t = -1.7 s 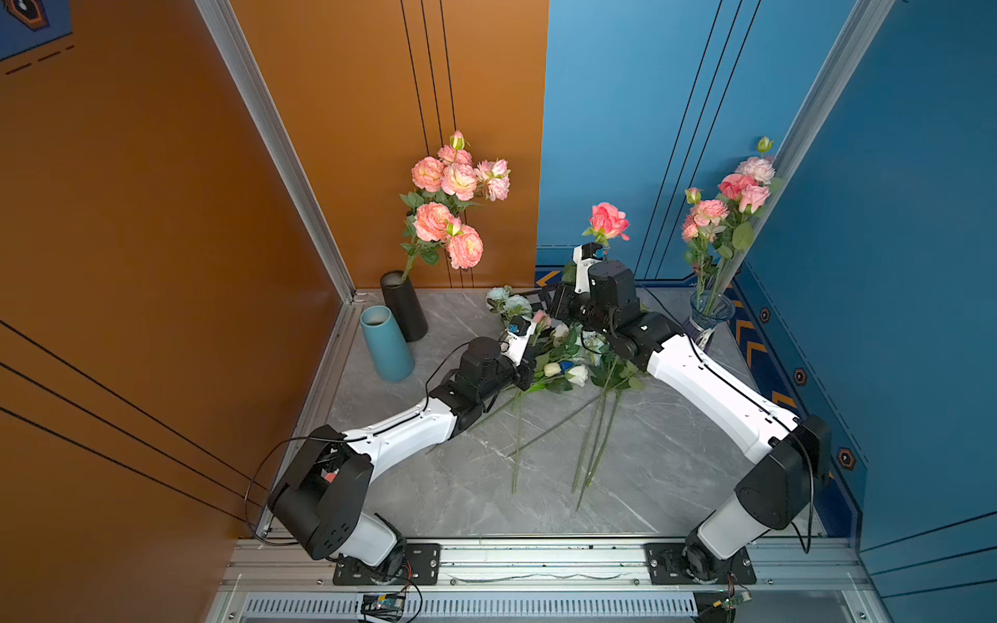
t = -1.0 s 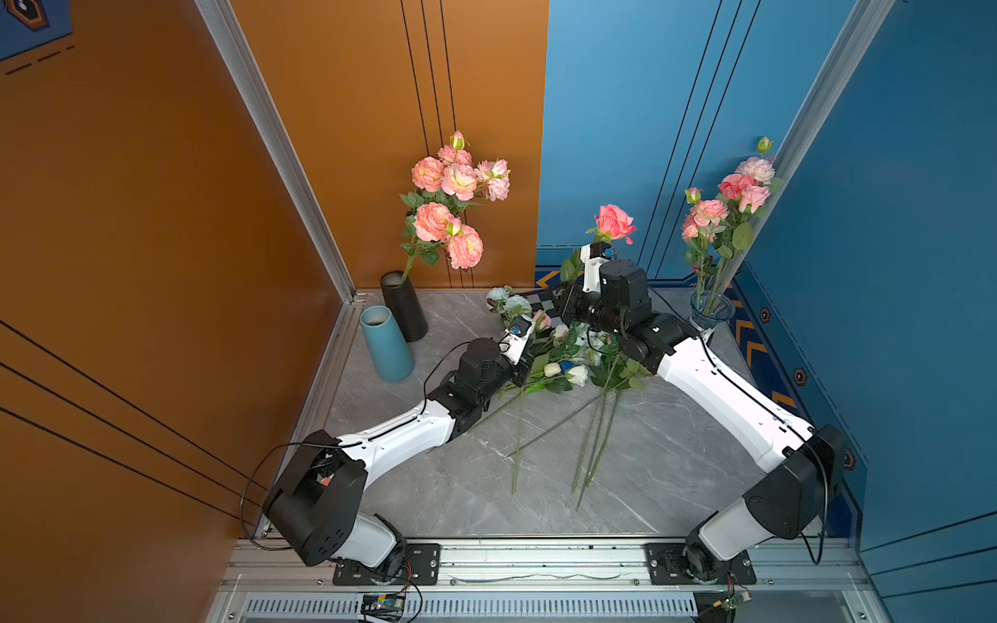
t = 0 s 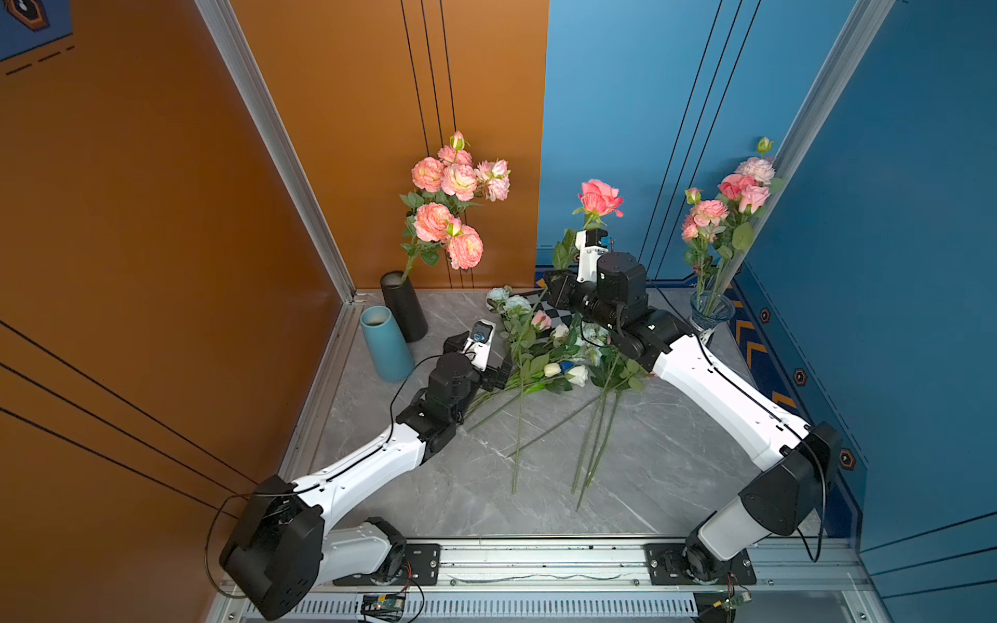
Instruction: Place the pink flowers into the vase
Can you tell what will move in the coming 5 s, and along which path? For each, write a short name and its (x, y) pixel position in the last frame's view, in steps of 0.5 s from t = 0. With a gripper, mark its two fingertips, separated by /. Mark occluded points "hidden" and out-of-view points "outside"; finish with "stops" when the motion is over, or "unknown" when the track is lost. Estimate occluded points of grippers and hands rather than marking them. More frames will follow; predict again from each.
single pink rose: (575, 243) (519, 226) (461, 219) (427, 226) (419, 244) (419, 260) (421, 263) (419, 270) stops
robot's left gripper: (468, 333)/(508, 349) (412, 362)/(453, 366) (349, 390)/(391, 374) (329, 403)/(370, 378) (330, 403)/(369, 378) (333, 402)/(373, 378) (336, 401)/(376, 378) (337, 400)/(378, 377) (338, 400)/(378, 377) (341, 398)/(381, 376) (399, 379)/(439, 370)
robot's right gripper: (544, 275)/(546, 275) (478, 259)/(480, 258) (435, 247)/(437, 246) (393, 246)/(395, 245) (391, 267)/(393, 266) (393, 282)/(395, 281) (394, 282)/(398, 280) (389, 285)/(401, 279) (390, 312)/(411, 303) (407, 308)/(440, 292) (490, 312)/(526, 303)

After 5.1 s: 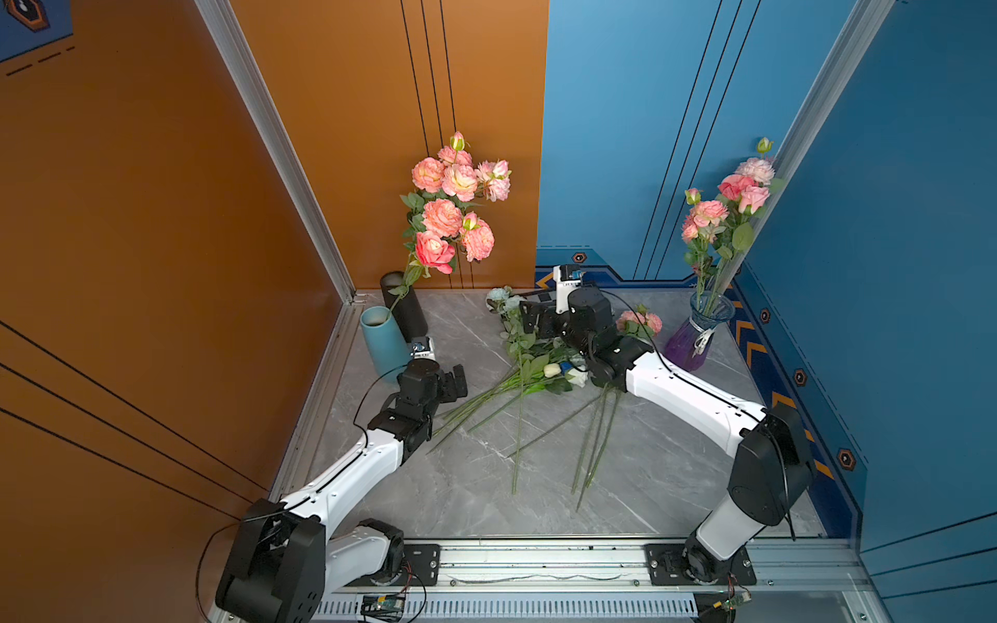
pink flower spray with bud: (620, 382) (620, 382) (620, 382) (617, 379) (615, 378) (616, 378) (617, 376) (612, 346) (597, 311) (570, 237) (546, 219)
robot's left gripper: (423, 371)/(462, 367) (486, 361)/(522, 372) (522, 366)/(556, 385) (530, 367)/(563, 387) (530, 368)/(563, 388) (529, 368)/(562, 388) (529, 368)/(562, 389) (529, 367)/(562, 387) (541, 368)/(574, 389) (492, 362)/(527, 375) (412, 376)/(451, 371)
robot's right gripper: (522, 304)/(559, 301) (588, 354)/(625, 362) (598, 378)/(624, 385) (598, 380)/(615, 384) (599, 370)/(616, 375) (603, 373)/(612, 376) (607, 372)/(608, 372) (607, 335)/(609, 336) (589, 317)/(591, 317) (554, 272)/(555, 273) (503, 256)/(505, 256)

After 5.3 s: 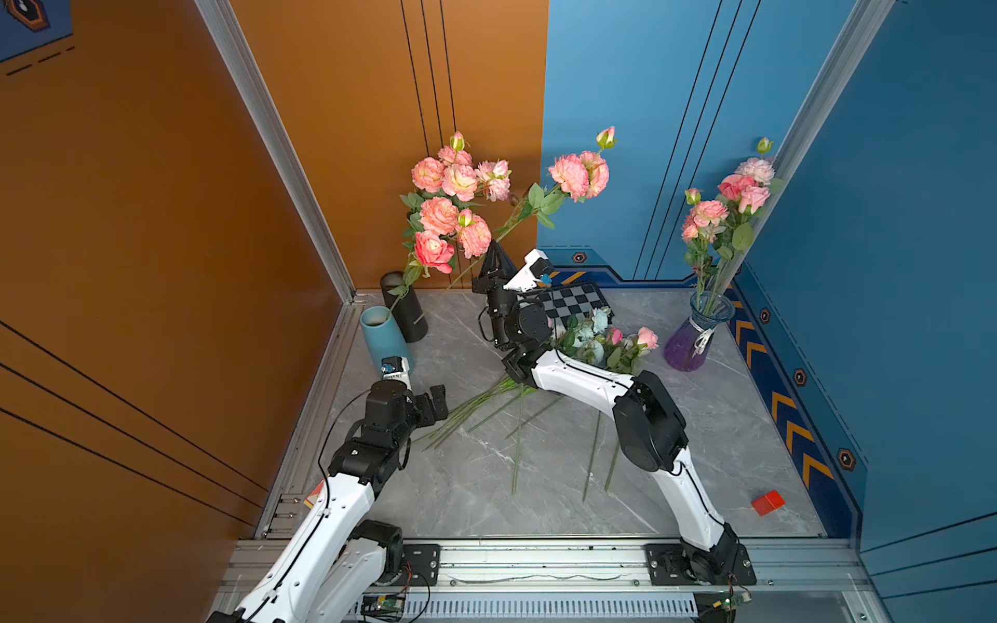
single pink rose: (418, 274) (416, 273) (416, 275) (415, 276) (413, 276) (399, 287) (387, 298) stops
pink flower spray with bud: (531, 209) (523, 211) (514, 216) (510, 214) (508, 212) (506, 210) (503, 209) (498, 209) (504, 201) (505, 197) (494, 203)
robot's left gripper: (404, 395)/(443, 388) (405, 403)/(444, 396) (410, 403)/(449, 398) (415, 404)/(453, 399) (418, 402)/(457, 399) (422, 402)/(461, 399) (425, 402)/(463, 400) (428, 397)/(467, 399) stops
robot's right gripper: (492, 240)/(494, 241) (486, 225)/(488, 225) (484, 230)/(485, 230) (479, 229)/(480, 230) (476, 230)/(477, 230) (485, 210)/(486, 210) (470, 226)/(472, 226) (468, 227)/(469, 228) (470, 226)/(472, 226) (470, 221)/(471, 221) (454, 232)/(456, 232)

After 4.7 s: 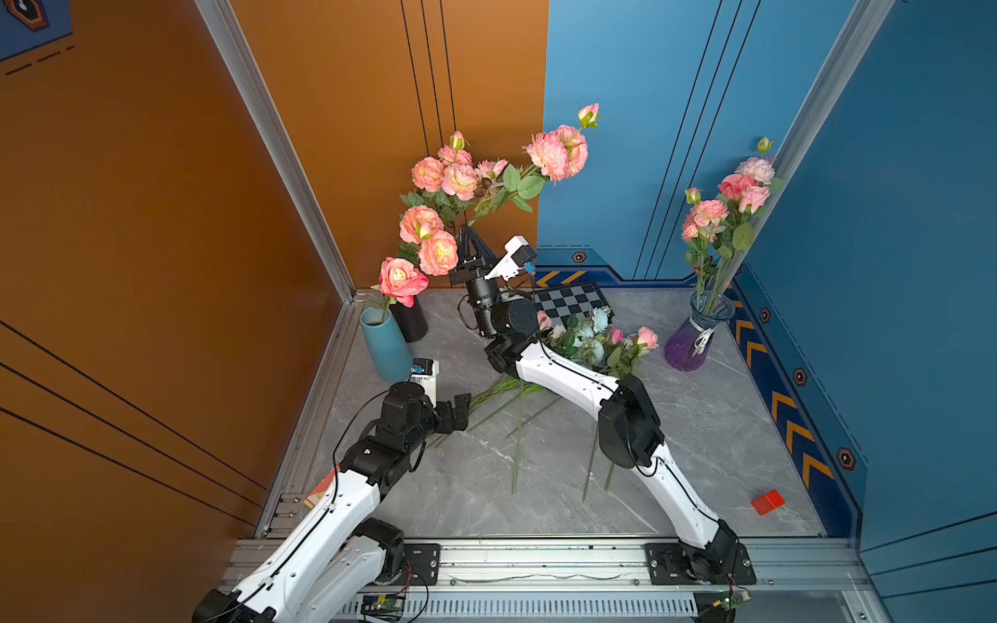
single pink rose: (396, 296) (391, 297) (391, 297) (389, 299) (387, 300) (399, 303) (396, 307) (384, 307) (374, 297) stops
pink flower spray with bud: (500, 199) (489, 206) (471, 228) (460, 243) (453, 253) (444, 262) (439, 264) (434, 262) (434, 269) stops
robot's right gripper: (463, 225)/(464, 225) (451, 235)/(453, 235) (432, 258)/(434, 258) (426, 265)/(427, 264) (416, 275)/(417, 275) (412, 290)/(413, 290) (407, 292)/(409, 292) (402, 293)/(404, 292) (400, 294)/(406, 292) (393, 302)/(414, 296) (420, 286)/(452, 280)

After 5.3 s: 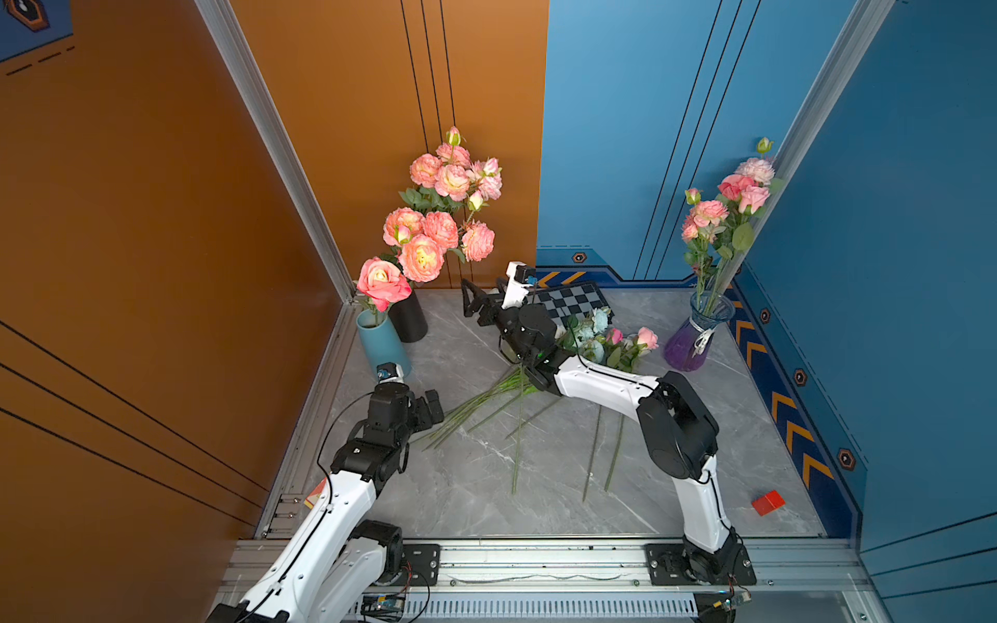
single pink rose: (380, 296) (380, 296) (380, 296) (380, 296) (380, 296) (380, 296) (385, 296) (416, 294) (470, 284) (464, 277) (442, 290)
pink flower spray with bud: (435, 271) (435, 271) (435, 271) (435, 271) (435, 271) (435, 271) (438, 271) (457, 272) (487, 277) (469, 264) (453, 262)
teal vase: (383, 346) (383, 346) (383, 346) (383, 346) (383, 346) (383, 346) (385, 345) (396, 344) (405, 343) (404, 343) (396, 349)
robot's left gripper: (396, 405)/(436, 394) (377, 450)/(390, 412) (363, 422)/(361, 386) (354, 386)/(351, 354) (349, 367)/(346, 339) (362, 354)/(361, 327) (371, 351)/(369, 325) (384, 350)/(384, 325) (392, 355)/(392, 330) (391, 356)/(391, 330) (383, 363)/(384, 337)
robot's right gripper: (463, 281)/(496, 279) (468, 306)/(496, 306) (425, 350)/(447, 349) (408, 350)/(425, 346) (405, 352)/(421, 347) (404, 356)/(420, 351) (400, 358)/(417, 350) (399, 360)/(417, 351) (398, 358)/(419, 345) (397, 356)/(418, 339) (391, 364)/(412, 344)

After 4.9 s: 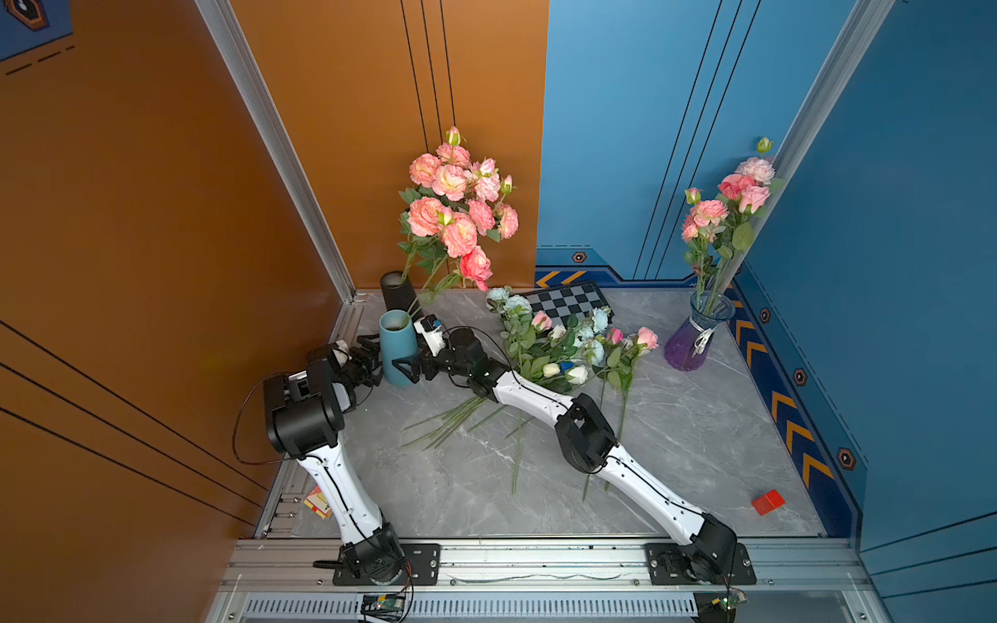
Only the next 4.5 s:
single pink rose: (450, 287) (429, 296) (430, 296) (438, 293) (448, 293) (458, 293) (470, 294) (481, 291) (500, 306) (511, 314)
pink flower spray with bud: (456, 260) (448, 264) (449, 264) (452, 262) (458, 259) (464, 257) (468, 257) (472, 255) (476, 258) (479, 261)
teal vase: (399, 347) (394, 351) (395, 353) (397, 355) (408, 361) (419, 368) (430, 370) (444, 372) (455, 376) (461, 380)
robot's left gripper: (386, 361)/(386, 335) (377, 370)/(379, 342) (380, 372)/(385, 344) (379, 379)/(385, 350) (383, 389)/(392, 359) (396, 393)/(407, 364) (404, 395)/(417, 366) (418, 395)/(433, 367) (427, 394)/(443, 368) (431, 396)/(448, 370)
robot's right gripper: (392, 363)/(413, 344) (389, 367)/(409, 347) (390, 368)/(410, 347) (390, 371)/(410, 348) (398, 376)/(418, 353) (414, 385)/(435, 361) (423, 388)/(443, 363) (436, 389)/(459, 365) (448, 394)/(470, 370) (454, 399)/(476, 374)

